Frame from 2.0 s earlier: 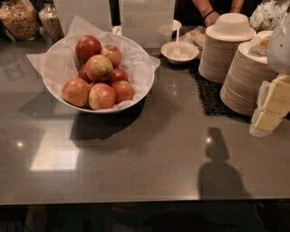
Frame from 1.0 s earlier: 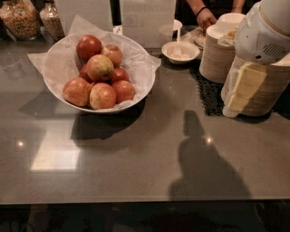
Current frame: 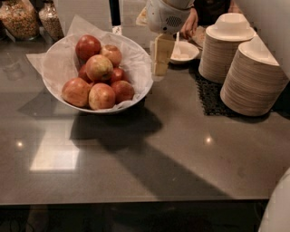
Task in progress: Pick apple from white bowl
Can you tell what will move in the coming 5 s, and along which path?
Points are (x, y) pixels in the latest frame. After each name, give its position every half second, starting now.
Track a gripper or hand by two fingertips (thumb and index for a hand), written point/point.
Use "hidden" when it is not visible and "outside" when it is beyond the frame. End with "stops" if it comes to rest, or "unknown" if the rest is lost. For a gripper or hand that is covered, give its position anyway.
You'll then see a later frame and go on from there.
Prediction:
red-green apple: (99, 68) (99, 68) (99, 68) (99, 68) (99, 68) (99, 68) (99, 68) (99, 68) (99, 68) (99, 68) (94, 64)
robot gripper: (157, 79)/(137, 23) (153, 75)/(131, 17) (139, 63)/(113, 0) (123, 49)/(101, 0) (124, 49)/(101, 0) (119, 61)/(89, 0) (108, 69)/(76, 1) (107, 70)/(75, 4) (106, 75)/(73, 11) (105, 75)/(73, 15) (97, 68)/(77, 31)
hand on the left: (195, 33)/(189, 39) (198, 32)/(194, 41) (198, 21)/(193, 33) outside (191, 10)/(189, 18) (193, 28)/(186, 35) (193, 35)/(188, 40) (189, 36)/(184, 40) (190, 37)/(186, 41) (189, 35)/(186, 39) outside

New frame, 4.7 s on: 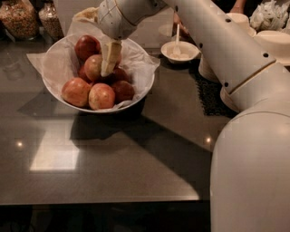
red-green apple: (98, 68) (91, 62) (89, 58) (88, 58) (91, 63) (93, 66) stops
white bowl of apples: (98, 72) (93, 70) (91, 68) stops
robot gripper: (104, 75)/(73, 19) (93, 64)/(79, 37) (88, 58)/(81, 43) (87, 57)/(81, 43) (89, 48)/(85, 40) (91, 38)/(87, 36) (89, 37)/(86, 34) (91, 44)/(83, 25) (109, 65)/(75, 0) (110, 64)/(73, 0) (110, 57)/(67, 0)

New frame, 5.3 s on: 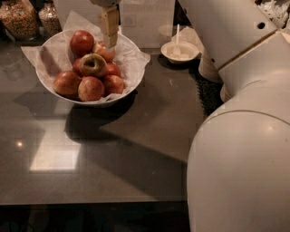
robot gripper: (110, 50)/(61, 0) (112, 48)/(58, 0) (105, 50)/(38, 4) (105, 41)/(40, 0) (101, 45)/(36, 0) (101, 52)/(35, 7) (100, 54)/(33, 9) (101, 46)/(42, 0) (95, 46)/(41, 0) (93, 57)/(36, 0) (97, 67)/(35, 2)
hand on the left: outside outside (223, 12)/(219, 18) (222, 14)/(217, 19) (216, 17)/(212, 23) (218, 14)/(214, 18) (220, 8)/(215, 12) outside outside outside (182, 31)/(178, 32)
hand on the right: outside outside outside outside (250, 5)/(253, 8) (249, 8)/(251, 12) (246, 8)/(249, 14) (242, 11)/(246, 16) outside (239, 11)/(245, 15) (239, 10)/(245, 15)

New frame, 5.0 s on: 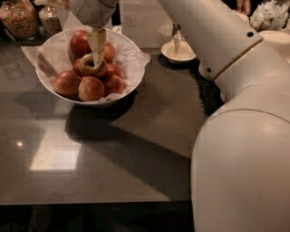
robot gripper: (97, 67)/(35, 2) (106, 75)/(49, 15) (111, 79)/(57, 24) (111, 79)/(56, 26) (113, 79)/(56, 27) (114, 78)/(58, 29) (114, 78)/(58, 29) (112, 78)/(67, 40) (107, 77)/(77, 57) (106, 76)/(77, 57) (103, 75)/(77, 58)
hand on the right: (239, 10)/(245, 15) (232, 5)/(238, 9) (237, 1)/(241, 4) outside outside outside outside outside outside outside (238, 10)/(245, 16)

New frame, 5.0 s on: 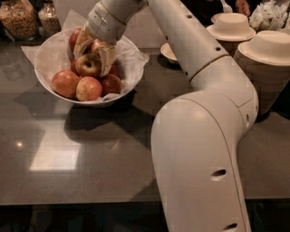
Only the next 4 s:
red-green apple: (89, 66) (86, 62) (61, 37) (42, 16) (48, 14) (53, 13) (55, 14) (77, 23) (99, 33)
robot gripper: (103, 75)/(77, 58) (99, 71)/(73, 55) (76, 48)/(50, 32) (57, 29)/(32, 11) (63, 29)/(41, 9) (70, 28)/(50, 8) (72, 29)/(53, 9) (90, 39)/(73, 17) (107, 50)/(94, 25)
hand on the left: outside (212, 4)/(206, 7) outside outside outside (191, 31)/(182, 39) (190, 34)/(185, 40) (194, 27)/(191, 32) (199, 19)/(196, 25)

